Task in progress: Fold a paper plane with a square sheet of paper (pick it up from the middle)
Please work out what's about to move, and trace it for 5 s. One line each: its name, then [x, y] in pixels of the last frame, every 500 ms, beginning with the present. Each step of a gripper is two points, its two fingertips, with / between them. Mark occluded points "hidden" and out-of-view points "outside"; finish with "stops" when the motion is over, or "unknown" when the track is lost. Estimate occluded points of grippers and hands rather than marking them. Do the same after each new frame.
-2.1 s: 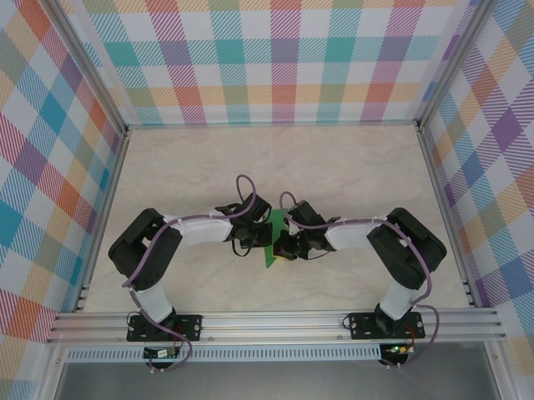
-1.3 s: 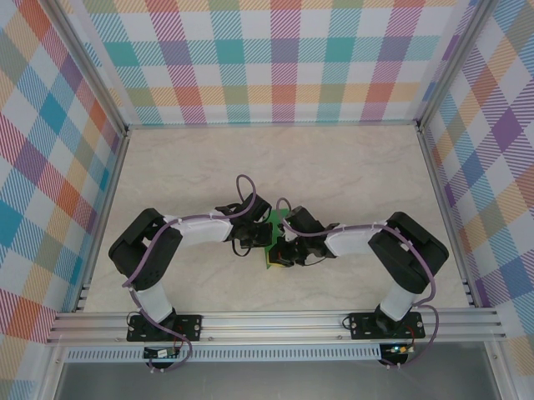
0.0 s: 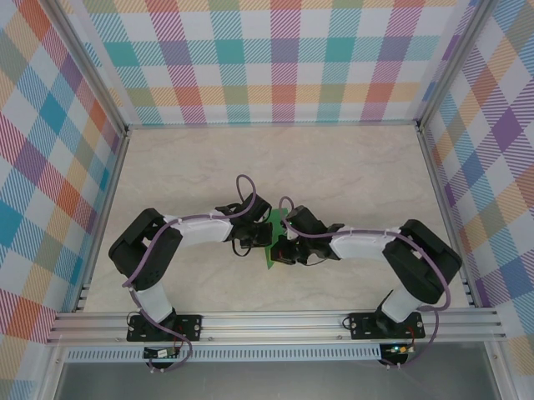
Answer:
robot's left gripper: [267, 241]/[267, 241] [267, 241]/[267, 241] [266, 240]/[269, 240] [261, 235]/[267, 233] [274, 250]/[274, 250] [273, 259]/[273, 259] [272, 259]/[272, 259] [271, 259]/[271, 259] [271, 259]/[271, 259] [271, 260]/[271, 260] [264, 269]/[264, 269]
robot's right gripper: [271, 259]/[271, 259] [279, 247]/[279, 247] [279, 248]/[279, 248] [280, 248]/[280, 248] [279, 248]/[279, 248] [278, 249]/[278, 249] [279, 250]/[279, 250] [295, 232]/[295, 232] [286, 231]/[286, 231] [278, 245]/[278, 245] [278, 245]/[278, 245]

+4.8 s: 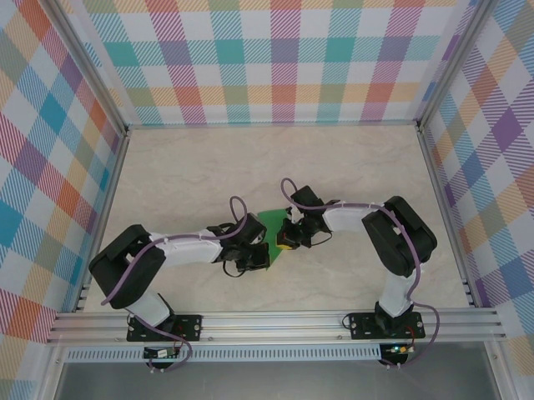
green folded paper: [274, 233] [275, 232] [276, 232] [276, 232] [276, 232] [276, 231] [278, 226] [278, 218] [276, 219] [275, 224] [275, 224]
robot's left gripper: [267, 265]/[267, 265] [268, 257]/[268, 257] [265, 246]/[265, 246] [263, 246]/[263, 246] [263, 246]/[263, 246] [263, 246]/[263, 246] [251, 239]/[256, 238] [215, 225]/[236, 218] [222, 234]/[248, 232] [237, 232]/[259, 237] [256, 233]/[271, 242]
robot's right gripper: [278, 245]/[278, 245] [278, 243]/[278, 243] [281, 227]/[290, 232] [284, 232]/[294, 237] [281, 234]/[290, 239] [275, 235]/[283, 239] [280, 240]/[280, 240] [275, 211]/[275, 211] [274, 228]/[276, 230] [270, 225]/[276, 229] [274, 227]/[276, 228]

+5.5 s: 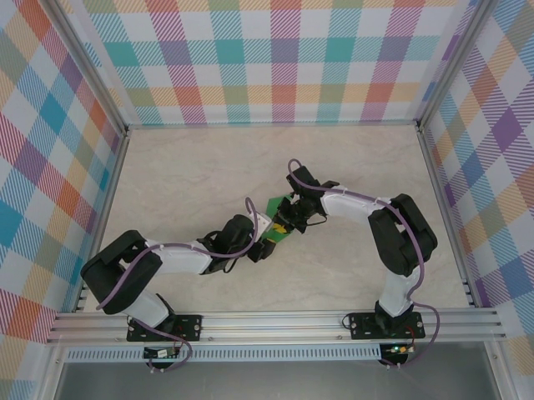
robot's left gripper: [261, 233]/[273, 242] [264, 236]/[271, 242] [265, 238]/[270, 243] [266, 239]/[271, 243] [268, 241]/[270, 243] [267, 243]/[269, 245] [266, 243]/[268, 245] [264, 242]/[269, 246] [267, 240]/[271, 243] stops
robot's right gripper: [273, 227]/[275, 228] [274, 226]/[279, 230] [280, 229]/[281, 230] [278, 225]/[280, 227] [277, 223]/[284, 228] [276, 223]/[285, 229] [277, 223]/[285, 227] [281, 226]/[284, 228] [279, 225]/[283, 228] [275, 215]/[288, 224] [273, 217]/[284, 224]

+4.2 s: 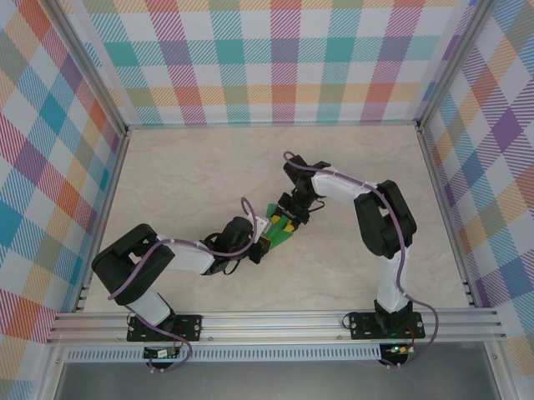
robot's left gripper: [267, 240]/[269, 241] [266, 239]/[266, 239] [263, 239]/[263, 239] [263, 238]/[263, 238] [260, 239]/[265, 238] [252, 234]/[259, 232] [266, 237]/[269, 236] [263, 237]/[265, 237] [262, 238]/[263, 238] [263, 236]/[265, 235] [265, 231]/[266, 230]

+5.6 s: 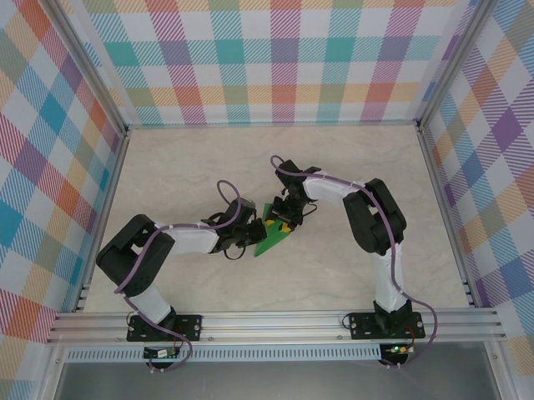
robot's right gripper: [270, 226]/[280, 231] [270, 226]/[280, 231] [271, 222]/[282, 226] [268, 219]/[268, 219] [266, 228]/[266, 228] [274, 215]/[274, 215] [288, 193]/[288, 193] [268, 223]/[268, 223] [271, 227]/[271, 227] [288, 196]/[288, 196] [267, 215]/[267, 215]

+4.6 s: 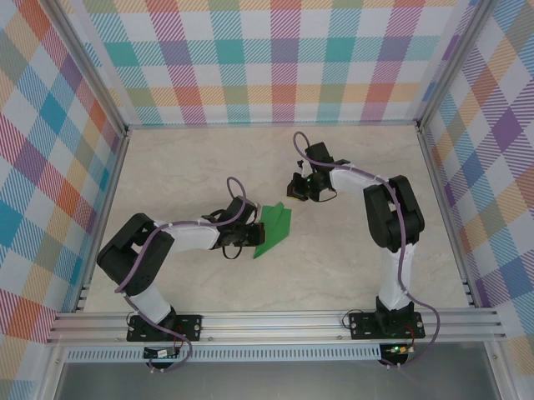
robot's left gripper: [261, 238]/[261, 238] [256, 241]/[256, 241] [258, 240]/[259, 240] [260, 240]/[262, 239] [255, 250]/[257, 248] [254, 250]/[256, 249] [253, 252]/[255, 251] [252, 254]/[254, 253] [249, 260]/[249, 260] [242, 262]/[242, 262] [249, 253]/[249, 253]
robot's right gripper: [287, 196]/[287, 196] [266, 218]/[266, 218] [269, 224]/[269, 224] stops

